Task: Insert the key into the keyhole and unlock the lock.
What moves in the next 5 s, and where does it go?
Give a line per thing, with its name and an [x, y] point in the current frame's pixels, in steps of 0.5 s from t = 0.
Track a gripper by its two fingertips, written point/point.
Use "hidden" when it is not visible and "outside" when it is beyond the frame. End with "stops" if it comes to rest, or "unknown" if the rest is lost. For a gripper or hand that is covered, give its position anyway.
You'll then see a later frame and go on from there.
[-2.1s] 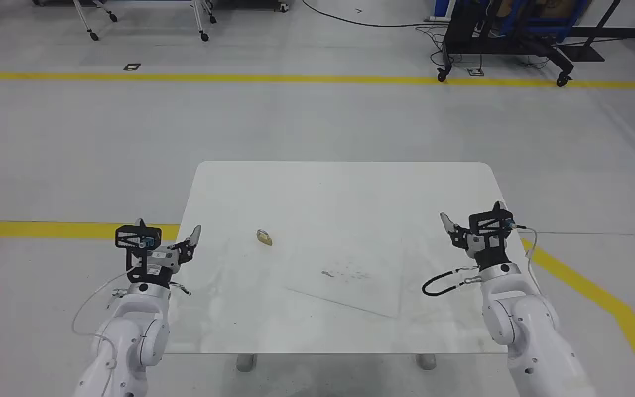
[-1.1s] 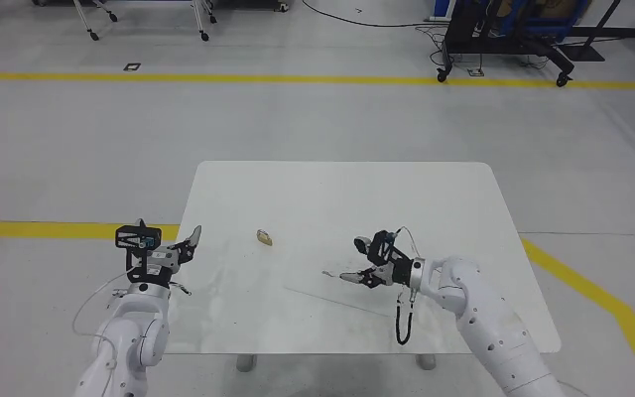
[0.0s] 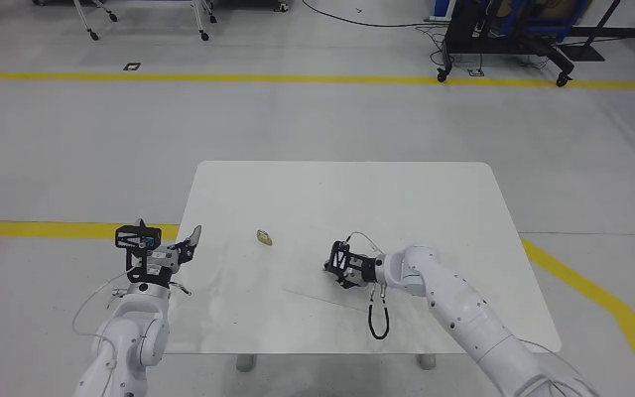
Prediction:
small metal key: [328, 272] [326, 266] [327, 252] [336, 239] [336, 229] [326, 224] [323, 221] [324, 219] [324, 218] stops
robot's left gripper: [144, 222]/[207, 229] [144, 222]/[207, 229] [144, 222]/[207, 229] [144, 222]/[207, 229] [152, 216]/[212, 223] [270, 191]/[282, 216] [281, 195]/[286, 217] [314, 213]/[316, 231] [322, 216]/[323, 225] [324, 217]/[325, 219] [321, 215]/[321, 215]
robot's right gripper: [325, 275]/[326, 269] [324, 267]/[324, 267] [324, 255]/[324, 255] [338, 228]/[338, 228] [339, 229]/[339, 229] [323, 218]/[323, 218] [322, 217]/[322, 216] [328, 211]/[328, 211] stops

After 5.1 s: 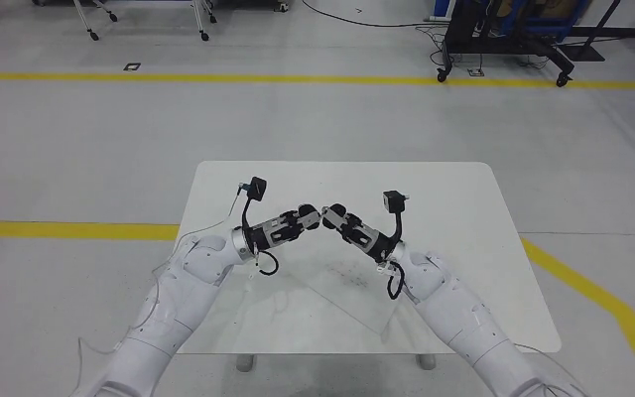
small metal key: [323, 213] [323, 214] [322, 214] [320, 213] [317, 213] [321, 225] [329, 238] [331, 240] [331, 238] [336, 233] [356, 216]
robot's left gripper: [320, 214]/[320, 214] [315, 211]/[318, 221] [321, 217]/[321, 219] [318, 215]/[318, 215] [311, 215]/[311, 215] [316, 229]/[316, 230] [328, 242]/[328, 242] [326, 242]/[326, 242] [326, 238]/[326, 238] [324, 229]/[325, 235] [278, 200]/[297, 230]
robot's right gripper: [324, 211]/[324, 211] [325, 210]/[325, 210] [325, 211]/[325, 211] [323, 214]/[323, 212] [329, 226]/[330, 209] [346, 224]/[351, 202] [339, 243]/[337, 229] [332, 241]/[331, 236] [331, 236]/[331, 236] [336, 236]/[336, 236] [367, 211]/[367, 211]

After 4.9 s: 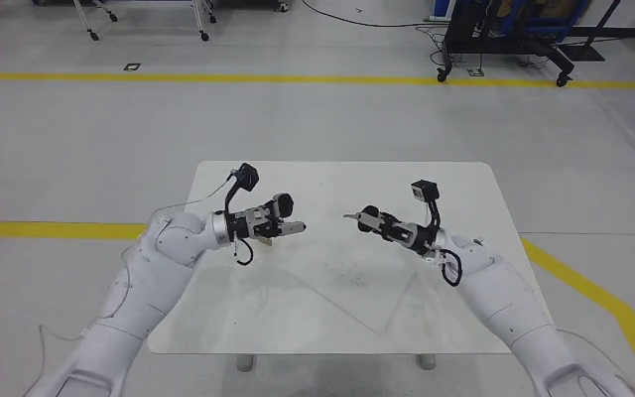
small metal key: [352, 216] [373, 214] [377, 213] [377, 213] [377, 213] [377, 213] [377, 213] [377, 213] [377, 213] [374, 206] [372, 194]
brass padlock: [264, 237] [264, 237] [264, 237] [265, 238] [268, 238] [269, 238] [269, 238] [269, 239] [271, 233] [280, 221] [285, 213]
robot's left gripper: [292, 203]/[303, 230] [236, 216]/[267, 249] [245, 218]/[274, 249] [258, 221]/[279, 246] [273, 233]/[277, 238] [273, 233]/[278, 240] [257, 224]/[280, 252] [272, 239]/[272, 239] [276, 219]/[277, 219] [281, 225]/[281, 225] [289, 198]/[289, 197]
robot's right gripper: [358, 216]/[358, 216] [383, 214]/[383, 214] [383, 214]/[383, 214] [383, 214]/[383, 214] [383, 214]/[383, 214] [383, 214]/[383, 214] [383, 214]/[383, 214] [383, 214]/[383, 214] [383, 214]/[383, 214] [380, 213]/[380, 213] [380, 192]/[380, 192]

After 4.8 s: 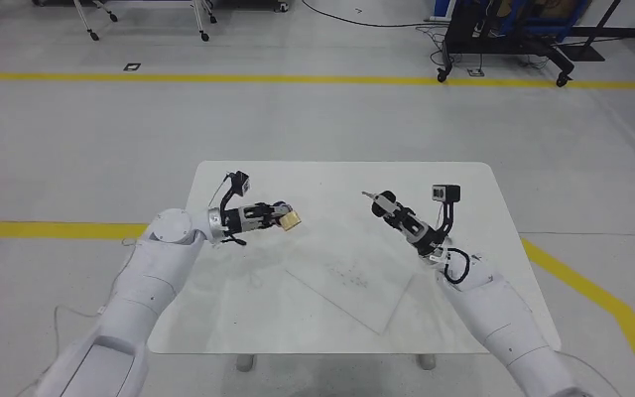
small metal key: [370, 196] [374, 191] [374, 196] [368, 202] [359, 209] [353, 218] [352, 219] [352, 219] [353, 218] [349, 221] [344, 223]
brass padlock: [288, 217] [282, 207] [306, 203] [317, 203] [325, 204] [337, 205] [340, 205] [341, 204] [341, 204] [340, 205] [331, 192]
robot's left gripper: [291, 210]/[291, 209] [289, 198]/[289, 198] [323, 195]/[323, 194] [323, 195]/[323, 194] [336, 200]/[336, 199] [343, 198]/[343, 198] [346, 195]/[346, 194] [348, 197]/[348, 196] [347, 196]/[347, 196] [348, 197]/[348, 197] [341, 190]/[341, 190]
robot's right gripper: [376, 197]/[376, 197] [380, 192]/[380, 192] [380, 198]/[380, 198] [380, 198]/[380, 198] [353, 220]/[352, 220] [353, 222]/[353, 222] [357, 220]/[357, 220] [360, 216]/[360, 216] [355, 218]/[355, 218] [351, 219]/[351, 219] [347, 222]/[347, 223]

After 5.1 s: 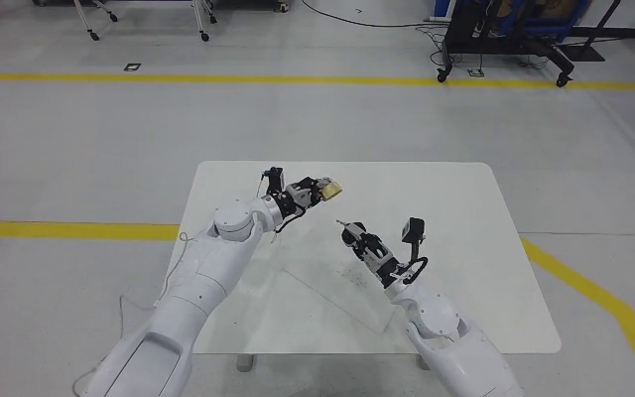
small metal key: [342, 223] [348, 221] [353, 219] [353, 218] [352, 218] [351, 217] [351, 217] [350, 216] [349, 215] [347, 213] [342, 208]
brass padlock: [329, 189] [332, 193] [334, 197] [336, 200] [339, 203] [340, 205] [341, 206] [341, 207] [342, 208] [341, 206] [336, 202]
robot's left gripper: [332, 182]/[332, 181] [329, 185]/[329, 184] [337, 188]/[337, 188] [342, 193]/[342, 193] [344, 197]/[344, 196] [345, 197]/[345, 196] [346, 199]/[346, 199] [346, 199]/[346, 198] [347, 201]/[347, 200] [345, 198]/[345, 197] [342, 194]/[342, 194]
robot's right gripper: [347, 223]/[347, 223] [347, 223]/[347, 223] [362, 218]/[362, 219] [353, 218]/[353, 218] [353, 217]/[353, 218] [354, 218]/[354, 218] [353, 215]/[353, 216] [350, 217]/[351, 217] [350, 216]/[350, 216] [346, 211]/[357, 229] [356, 209]/[354, 231]

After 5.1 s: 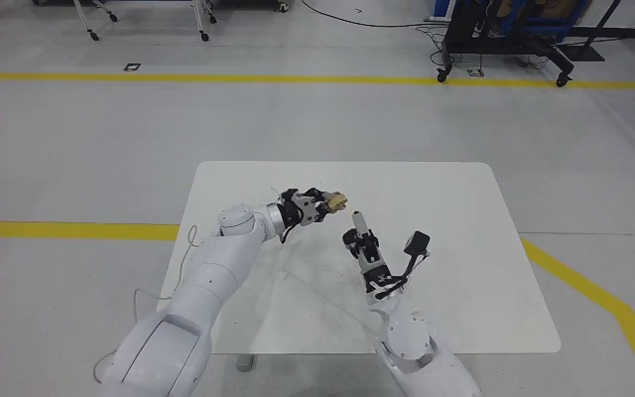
small metal key: [341, 206] [341, 208] [341, 208] [340, 205] [341, 206] [343, 210] [343, 212] [346, 214] [342, 215] [340, 237] [349, 265]
brass padlock: [335, 201] [335, 203] [335, 202] [334, 197] [335, 197] [337, 201] [337, 203] [338, 204] [338, 203] [339, 224] [345, 252]
robot's left gripper: [341, 195]/[341, 194] [343, 197]/[343, 197] [343, 199]/[343, 198] [339, 188]/[339, 187] [340, 188]/[339, 188] [342, 191]/[342, 191] [344, 194]/[344, 193] [342, 191]/[342, 191] [340, 188]/[340, 188] [351, 212]/[351, 212] [341, 241]/[346, 242]
robot's right gripper: [357, 212]/[352, 231] [344, 214]/[344, 214] [338, 208]/[338, 208] [352, 206]/[345, 219] [369, 202]/[346, 231] [346, 209]/[344, 213] [346, 211]/[346, 212] [347, 213]/[347, 214] [353, 208]/[343, 221] [429, 199]/[393, 229] [448, 203]/[406, 233]

